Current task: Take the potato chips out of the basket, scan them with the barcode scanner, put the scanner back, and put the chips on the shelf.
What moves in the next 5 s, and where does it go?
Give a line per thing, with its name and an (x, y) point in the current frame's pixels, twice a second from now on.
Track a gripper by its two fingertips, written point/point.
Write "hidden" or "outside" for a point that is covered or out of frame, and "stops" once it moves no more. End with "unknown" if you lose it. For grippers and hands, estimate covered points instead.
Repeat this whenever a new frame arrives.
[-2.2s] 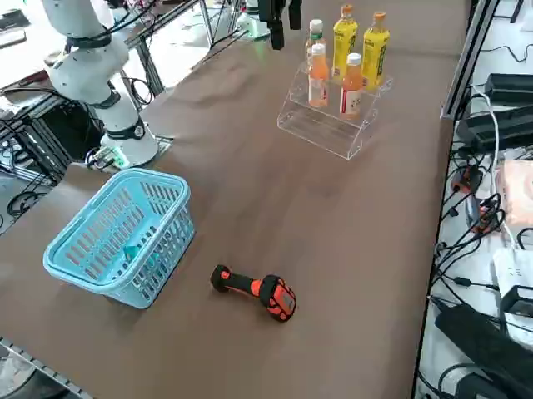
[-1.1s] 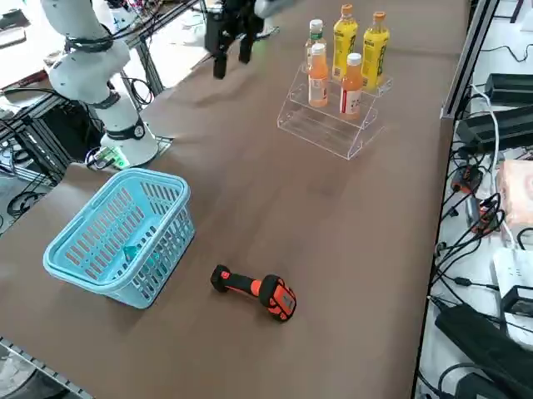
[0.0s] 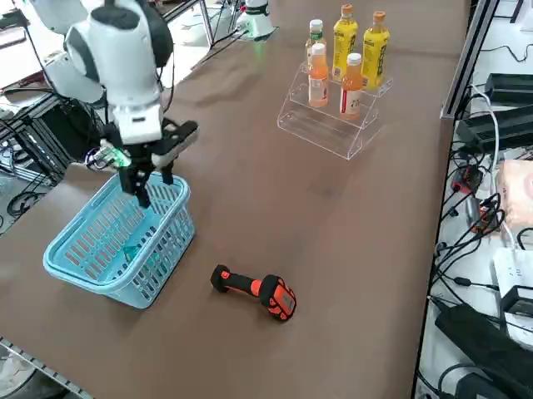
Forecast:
gripper: (143, 207)/(168, 184) (134, 234)/(156, 210) (137, 252)/(158, 227) (130, 259)/(151, 234) (125, 260)/(147, 235) (125, 263)/(146, 238) (125, 264)/(146, 239) (126, 267)/(147, 243) stops

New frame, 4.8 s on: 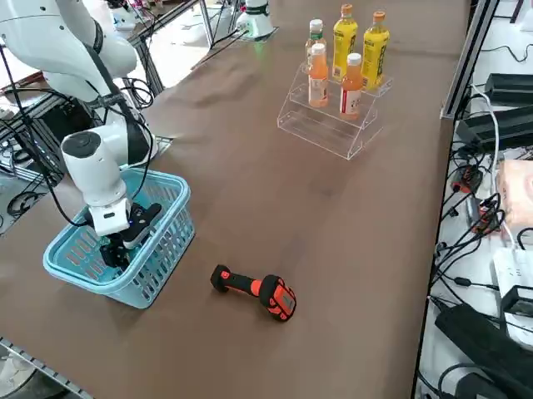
teal potato chips pack: (141, 257) (141, 257) (141, 258) (141, 258) (141, 258) (141, 254) (140, 250) (140, 243) (141, 229) (154, 208) (167, 186)
gripper: (126, 271)/(147, 247) (126, 271)/(147, 247) (129, 270)/(145, 251) (133, 268)/(143, 256) (134, 268)/(144, 256) (132, 264)/(142, 253) (130, 260)/(140, 248) (126, 251)/(136, 239) (126, 238)/(135, 226) (121, 223)/(131, 210) (123, 205)/(132, 193)

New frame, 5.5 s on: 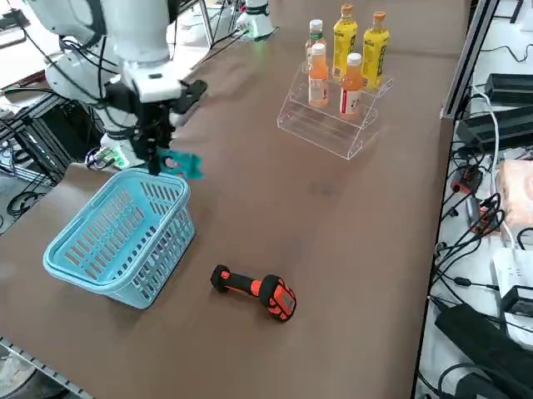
teal potato chips pack: (180, 164) (212, 167) (243, 171) (264, 174) (274, 177) (279, 180) (278, 183) stops
gripper: (156, 172)/(165, 161) (210, 165)/(217, 154) (238, 173)/(245, 163) (248, 182)/(256, 173) (261, 181)/(268, 172) (264, 187)/(271, 177) (263, 188)/(271, 177) (260, 186)/(273, 169) (257, 185)/(270, 166) (223, 233)/(237, 208) (215, 269)/(232, 239)

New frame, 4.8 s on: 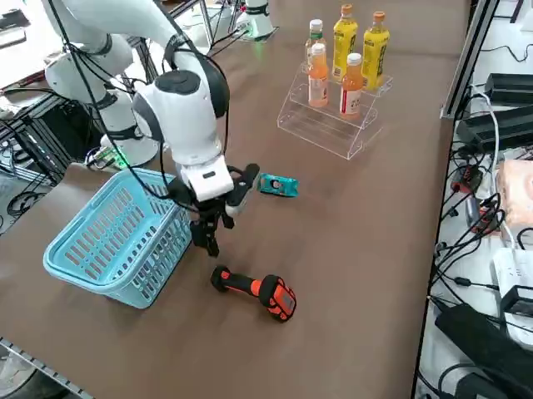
gripper: (214, 254)/(230, 227) (221, 282)/(236, 250) (224, 297)/(238, 264) (224, 299)/(238, 266) (222, 301)/(236, 268) (223, 300)/(235, 272) (226, 296)/(234, 277) stops

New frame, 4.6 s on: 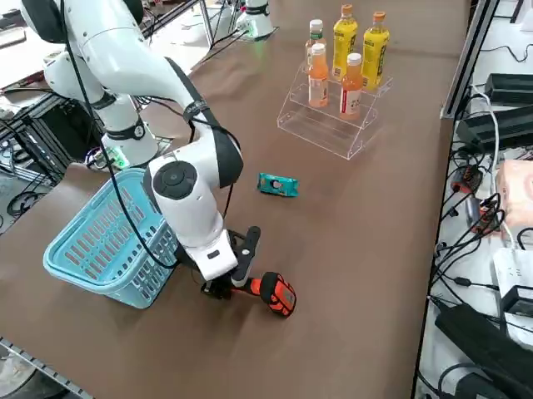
orange and black barcode scanner: (257, 289) (259, 289) (262, 288) (272, 266) (284, 238) (290, 210) (280, 181) (270, 153) (267, 138) (266, 133) (264, 139)
gripper: (227, 294)/(233, 280) (227, 295)/(233, 281) (232, 294)/(237, 280) (244, 280)/(248, 265) (257, 253)/(259, 238) (265, 212)/(268, 200) (253, 168)/(259, 159) (245, 147)/(253, 140) (245, 135)/(253, 129) (246, 127)/(254, 123) (242, 131)/(250, 127)

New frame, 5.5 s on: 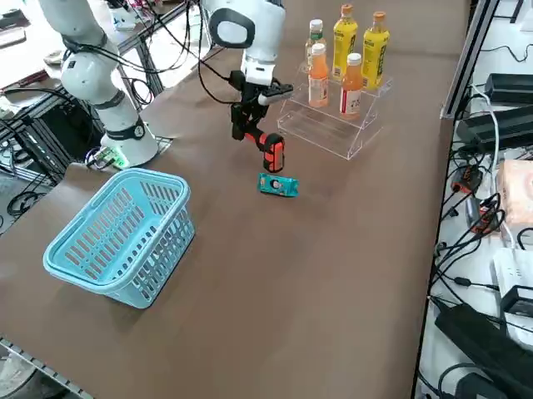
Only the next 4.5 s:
orange and black barcode scanner: (261, 145) (261, 146) (261, 147) (264, 147) (271, 146) (276, 157) (276, 204) (269, 234) (261, 259) (257, 271)
gripper: (241, 138)/(250, 135) (241, 140)/(249, 137) (240, 141)/(249, 138) (240, 140)/(249, 137) (249, 134)/(257, 130) (254, 153)/(261, 147) (249, 204)/(255, 193) (242, 245)/(247, 232) (230, 265)/(237, 252) (229, 273)/(235, 260)

